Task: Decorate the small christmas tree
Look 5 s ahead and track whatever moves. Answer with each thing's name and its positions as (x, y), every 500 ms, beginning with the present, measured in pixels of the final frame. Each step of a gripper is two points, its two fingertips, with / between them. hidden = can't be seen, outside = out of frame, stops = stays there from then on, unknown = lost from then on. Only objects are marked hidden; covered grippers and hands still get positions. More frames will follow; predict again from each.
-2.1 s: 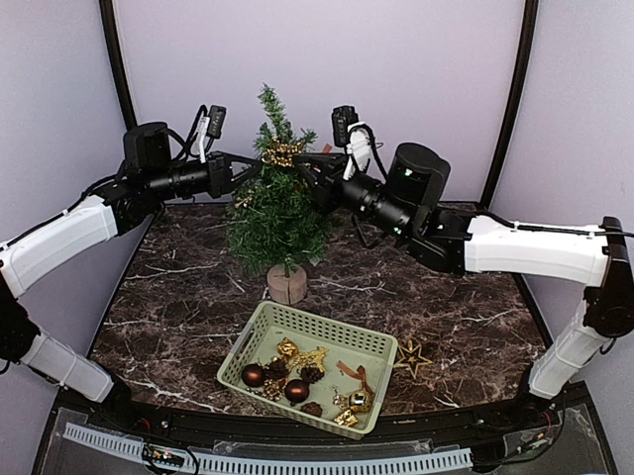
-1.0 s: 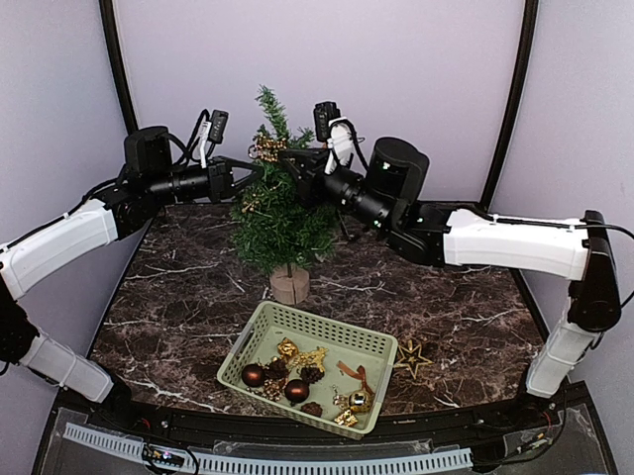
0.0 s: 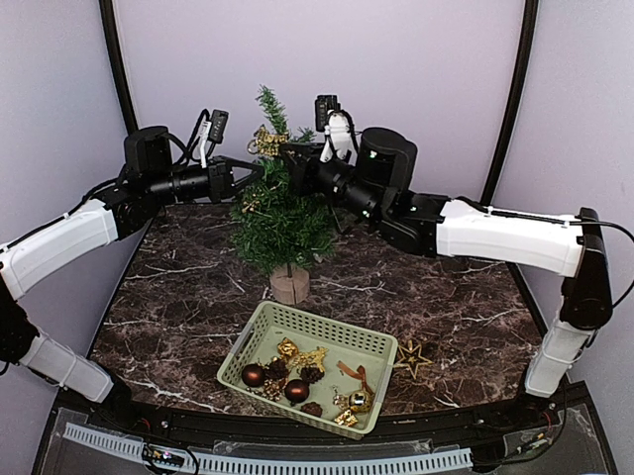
left gripper: (263, 172)/(263, 168) (259, 172)/(259, 167) (254, 171)/(254, 167) (244, 180)/(237, 174) (233, 241)/(230, 237) (226, 268)/(224, 265) stops
right gripper: (278, 149)/(280, 145) (280, 154)/(284, 150) (281, 159)/(287, 154) (303, 170)/(310, 166) (381, 276)/(386, 264) (415, 344)/(422, 331) (411, 349)/(418, 339) (407, 353)/(413, 345) (404, 349)/(409, 345) stops

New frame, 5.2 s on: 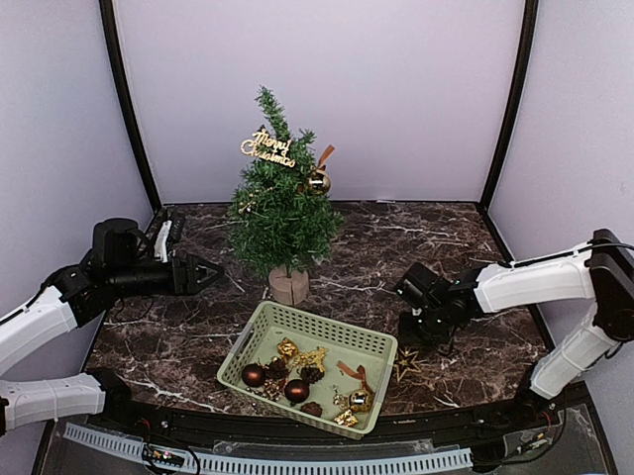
gold star tree topper: (405, 362) (405, 363) (405, 364) (405, 365) (404, 365) (414, 309) (392, 240) (367, 221) (360, 228) (353, 235) (341, 298)
left gripper: (224, 272)/(222, 269) (242, 263)/(239, 259) (259, 254)/(255, 250) (261, 256)/(257, 251) (262, 257)/(258, 252) (287, 252)/(279, 245) (345, 259)/(338, 253) (369, 267)/(366, 262) (358, 264)/(354, 259) (347, 261)/(343, 256) (324, 320)/(319, 314)
right gripper: (400, 345)/(406, 345) (408, 348)/(413, 349) (415, 351)/(420, 353) (411, 352)/(418, 355) (406, 352)/(416, 357) (419, 298)/(425, 298) (399, 224)/(401, 220) (373, 198)/(376, 193) (370, 199)/(372, 193) (366, 199)/(369, 193) (352, 265)/(355, 259)

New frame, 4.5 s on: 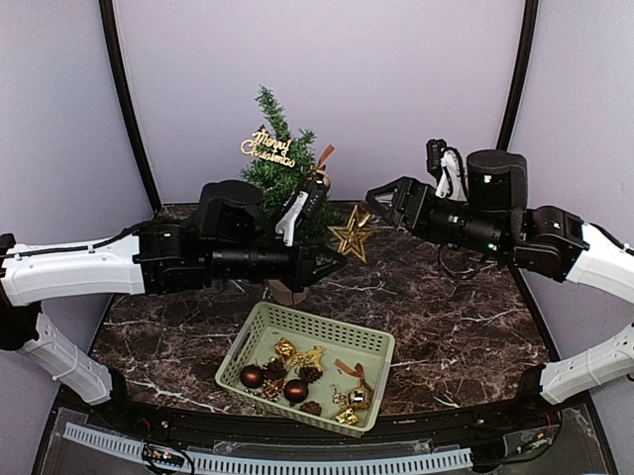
gold star tree topper: (353, 236) (340, 303) (336, 334) (337, 338) (339, 284) (338, 201) (326, 174) (323, 175) (293, 138) (252, 87) (242, 72)
left gripper: (347, 261)/(342, 255) (322, 324)/(317, 318) (314, 350)/(309, 346) (315, 352)/(310, 347) (312, 301)/(307, 294) (308, 222)/(302, 210) (311, 199)/(303, 190) (311, 190)/(306, 185) (281, 147)/(279, 143) (241, 93)/(239, 89) (232, 77)/(231, 74)
right gripper: (366, 199)/(369, 193) (352, 270)/(354, 263) (346, 309)/(348, 303) (348, 322)/(349, 317) (354, 279)/(355, 274) (358, 206)/(361, 200) (346, 181)/(350, 176) (343, 182)/(347, 177) (349, 181)/(359, 174) (357, 186)/(375, 177) (359, 195)/(377, 187)

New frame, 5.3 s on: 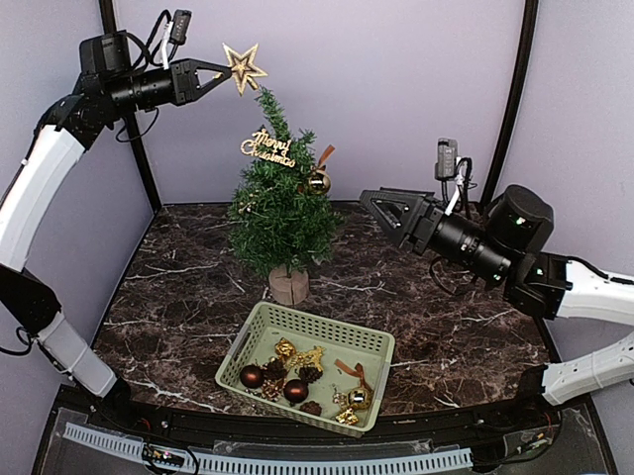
gold Merry Christmas sign: (267, 149) (267, 149) (267, 149) (269, 149) (276, 148) (282, 146) (281, 145) (274, 144) (267, 143) stops
gold star tree topper: (242, 68) (245, 68) (248, 68) (251, 69) (252, 75) (254, 82) (254, 83) (252, 79) stops
left gripper: (232, 72)/(231, 69) (235, 72)/(234, 69) (238, 72)/(237, 69) (241, 73)/(240, 70) (242, 80)/(242, 77) (244, 87)/(243, 84) (242, 99)/(241, 96) (237, 116)/(235, 112) (229, 137)/(227, 132) (201, 189)/(199, 179) (173, 242)/(171, 225)
right gripper: (360, 198)/(378, 190) (358, 199)/(377, 192) (357, 201)/(376, 194) (355, 203)/(373, 197) (352, 206)/(368, 200) (348, 210)/(363, 204) (346, 212)/(361, 206) (345, 212)/(361, 206) (352, 215)/(367, 209) (399, 236)/(411, 224) (446, 256)/(455, 239)

